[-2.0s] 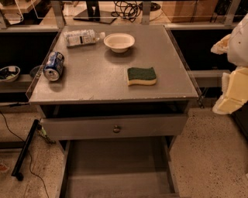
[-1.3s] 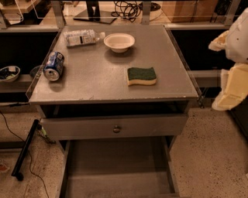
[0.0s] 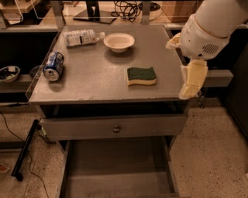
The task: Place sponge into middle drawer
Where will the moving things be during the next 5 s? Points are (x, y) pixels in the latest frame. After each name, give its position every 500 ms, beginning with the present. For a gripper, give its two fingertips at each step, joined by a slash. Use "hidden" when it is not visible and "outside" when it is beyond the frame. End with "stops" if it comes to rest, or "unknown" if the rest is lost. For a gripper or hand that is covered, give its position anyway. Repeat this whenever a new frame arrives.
robot gripper: (167, 47)/(181, 97) (154, 49)/(167, 93) (145, 50)/(157, 90) (140, 50)/(152, 88) (140, 47)/(150, 83) (138, 46)/(148, 80) (136, 51)/(145, 84) (135, 60)/(143, 90) (134, 64)/(141, 89) (134, 70)/(139, 84) (134, 70)/(139, 84)

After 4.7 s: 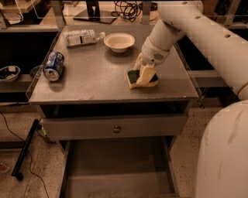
green and yellow sponge: (143, 79) (143, 79) (146, 75) (153, 70) (166, 65) (175, 73) (172, 88) (168, 104) (170, 112) (173, 131) (174, 137)
robot gripper: (134, 70)/(139, 84) (134, 71)/(139, 84) (138, 67)/(142, 80) (144, 61)/(149, 75) (156, 55)/(161, 72) (164, 62)/(170, 80) (162, 77)/(167, 96) (157, 92)/(161, 112) (160, 100)/(164, 120) (164, 118)/(167, 138) (165, 124)/(167, 145)

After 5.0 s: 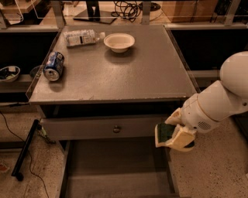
green and yellow sponge: (174, 137) (167, 149) (161, 154) (155, 154) (152, 154) (150, 158) (145, 164) (140, 167) (136, 167) (136, 170) (134, 173)
robot gripper: (165, 124)/(167, 145) (159, 136)/(160, 156) (154, 141)/(154, 160) (150, 142)/(148, 160) (148, 142)/(146, 161) (146, 146)/(144, 164) (142, 152)/(139, 169) (138, 155)/(134, 172) (134, 156)/(130, 171) (133, 158)/(129, 174) (132, 162)/(128, 177)

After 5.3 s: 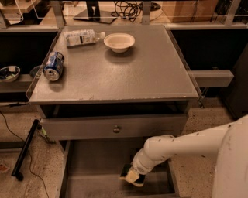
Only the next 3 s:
green and yellow sponge: (133, 175) (133, 176) (132, 177) (132, 178) (133, 179) stops
robot gripper: (131, 164)/(127, 179) (130, 166)/(126, 180) (130, 168)/(126, 181) (130, 169)/(125, 182) (130, 170)/(126, 183) stops

